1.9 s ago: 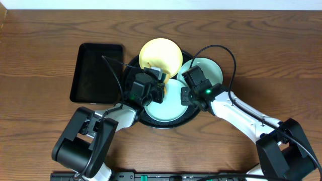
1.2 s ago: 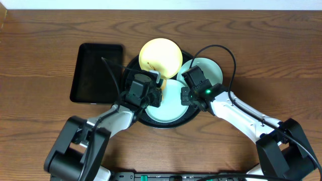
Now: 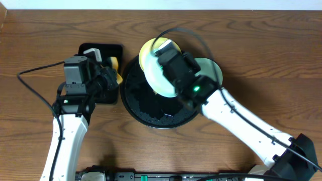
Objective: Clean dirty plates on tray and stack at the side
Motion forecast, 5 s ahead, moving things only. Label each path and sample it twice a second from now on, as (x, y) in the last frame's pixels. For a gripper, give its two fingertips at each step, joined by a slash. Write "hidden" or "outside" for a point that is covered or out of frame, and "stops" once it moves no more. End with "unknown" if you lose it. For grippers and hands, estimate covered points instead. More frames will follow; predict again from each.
pale green plate: (165, 72) (161, 70) (159, 69) (158, 69) (156, 69) (156, 70) (157, 73) (159, 77) (164, 76) (179, 56) (262, 48)
yellow and green sponge: (114, 70) (129, 84) (142, 90) (147, 84) (141, 76) (129, 69) (114, 63) (98, 64) (99, 71) (100, 76) (100, 76)
robot's left gripper: (114, 72)/(116, 72) (128, 88)/(129, 87) (146, 91)/(147, 91) (151, 80)/(152, 80) (145, 74)/(146, 74) (136, 66)/(137, 66) (134, 56)/(135, 55) (98, 64)/(99, 64) (100, 76)/(101, 75) stops
robot's right gripper: (179, 58)/(179, 58) (176, 55)/(176, 55) (171, 57)/(171, 57) (169, 57)/(169, 57) (168, 56)/(168, 56) (168, 56)/(168, 56) (168, 56)/(168, 56) (170, 63)/(170, 63) (169, 65)/(169, 65) (202, 43)/(202, 43) (289, 52)/(289, 52)

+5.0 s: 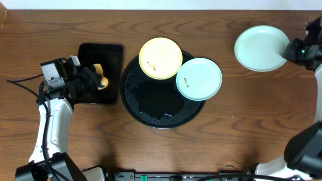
pale green plate: (262, 48) (259, 69) stops
pale green plate: (199, 79) (199, 79) (199, 79) (199, 79) (199, 82) (199, 88) (199, 72) (194, 68) (187, 69) (184, 83) (181, 95)
yellow and green sponge: (100, 76) (100, 76) (100, 76) (100, 76) (100, 76) (100, 76) (100, 76) (121, 79) (147, 83) (163, 83) (167, 86)
robot's left gripper: (100, 76)/(101, 76) (100, 76)/(101, 76) (100, 76)/(101, 76) (100, 76)/(101, 76) (100, 76)/(101, 76) (100, 76)/(101, 76) (100, 76)/(101, 76) (108, 74)/(110, 74) (153, 85)/(154, 85) (160, 79)/(161, 79) (169, 84)/(170, 84)
robot's right gripper: (289, 52)/(289, 52) (281, 71)/(283, 72) (266, 55)/(280, 58) (223, 64)/(234, 62) (216, 75)/(224, 73) (217, 80)/(217, 80) (222, 63)/(222, 63) (207, 68)/(207, 68) (206, 66)/(206, 66) (205, 80)/(205, 80) (199, 98)/(199, 98)

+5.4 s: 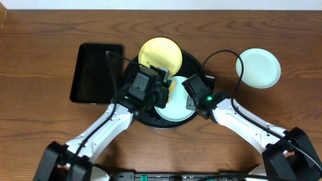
pale green plate: (176, 99) (176, 99) (176, 99) (176, 100) (176, 100) (176, 99) (176, 98) (178, 94) (176, 81) (172, 64) (166, 57)
yellow and green sponge: (169, 91) (169, 93) (170, 94) (170, 96) (169, 93) (169, 89) (167, 83) (157, 70) (144, 72) (130, 83) hidden
robot's left gripper: (167, 92)/(168, 92) (169, 98)/(170, 99) (169, 99)/(171, 100) (167, 97)/(169, 97) (166, 93)/(167, 93) (166, 88)/(167, 88) (169, 79)/(171, 79) (168, 62)/(169, 63) (117, 69)/(118, 69) (121, 82)/(122, 81) (148, 92)/(149, 91)
robot's right gripper: (198, 101)/(198, 101) (198, 101)/(198, 101) (197, 102)/(197, 102) (197, 102)/(197, 102) (197, 102)/(197, 102) (198, 103)/(198, 103) (198, 102)/(198, 102) (197, 100)/(197, 100) (199, 59)/(199, 59) (188, 57)/(188, 57) (187, 55)/(187, 55)

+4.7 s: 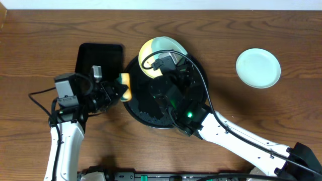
pale green plate: (170, 57) (164, 58) (157, 58) (159, 55) (169, 52) (171, 52) stops
yellow and green sponge: (124, 87) hidden hidden (143, 68) (139, 64) (139, 74) (150, 80) (160, 82) hidden hidden (148, 58)
robot's left gripper: (128, 88)/(128, 87) (157, 90)/(158, 89) (161, 85)/(161, 85) (147, 70)/(148, 70) (144, 64)/(145, 64) (137, 75)/(138, 75) (164, 83)/(164, 83) (170, 80)/(170, 80) (168, 71)/(169, 71) (163, 65)/(164, 65) (147, 51)/(148, 51)
robot's right gripper: (188, 56)/(188, 56) (185, 55)/(185, 55) (176, 61)/(176, 61) (180, 58)/(180, 58) (189, 54)/(189, 54) (192, 54)/(192, 54) (191, 54)/(191, 54) (190, 54)/(190, 54) (189, 55)/(189, 55) (186, 56)/(186, 56) (190, 56)/(190, 56)

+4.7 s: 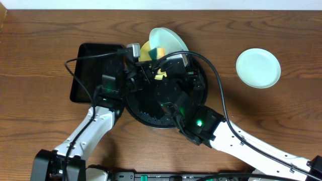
pale green plate: (169, 50) (173, 51) (174, 51) (174, 50) (174, 50) (174, 53) (180, 54) (210, 54) (243, 58) (262, 65) (258, 66)
yellow and green sponge: (158, 63) (141, 54) hidden hidden hidden hidden (144, 51) (136, 61) (130, 67) (129, 68) (126, 68)
robot's left gripper: (158, 60)/(159, 60) (141, 50)/(142, 50) (166, 78)/(167, 78) (172, 77)/(173, 77) (170, 71)/(171, 71) (162, 65)/(163, 65) (144, 46)/(144, 46) (135, 60)/(135, 60) (132, 67)/(133, 66) (132, 68)/(133, 67) (129, 69)/(130, 69)
robot's right gripper: (189, 56)/(189, 56) (194, 53)/(194, 53) (195, 53)/(195, 53) (196, 54)/(196, 54) (193, 55)/(193, 55) (193, 55)/(193, 55) (195, 57)/(195, 57) (213, 53)/(213, 53) (284, 63)/(284, 63) (283, 70)/(285, 72) (268, 63)/(281, 68)

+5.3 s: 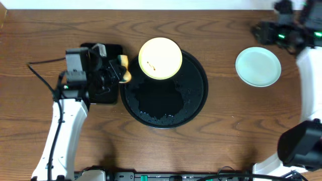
yellow plate: (160, 58) (160, 58) (162, 58) (163, 58) (163, 58) (162, 59) (172, 69) (171, 80) (169, 83) stops
yellow and green sponge: (124, 69) (139, 70) (139, 71) (139, 71) (139, 71) (139, 71) (138, 72) (138, 72) (137, 72) (150, 76) (159, 81)
robot's left gripper: (123, 69)/(124, 69) (138, 70)/(140, 70) (139, 72)/(140, 71) (137, 72)/(139, 71) (137, 72)/(139, 71) (137, 72)/(139, 72) (137, 72)/(138, 72) (137, 73)/(138, 73) (136, 73)/(138, 73) (150, 77)/(151, 76) (160, 83)/(162, 83)
robot's right gripper: (249, 29)/(262, 28) (181, 46)/(192, 40) (169, 50)/(177, 45) (171, 51)/(176, 48) (173, 44)/(179, 41) (176, 48)/(179, 47) (187, 54)/(187, 54) (191, 74)/(191, 74) (186, 81)/(193, 81) (189, 81)/(189, 81) (189, 81)/(189, 81)

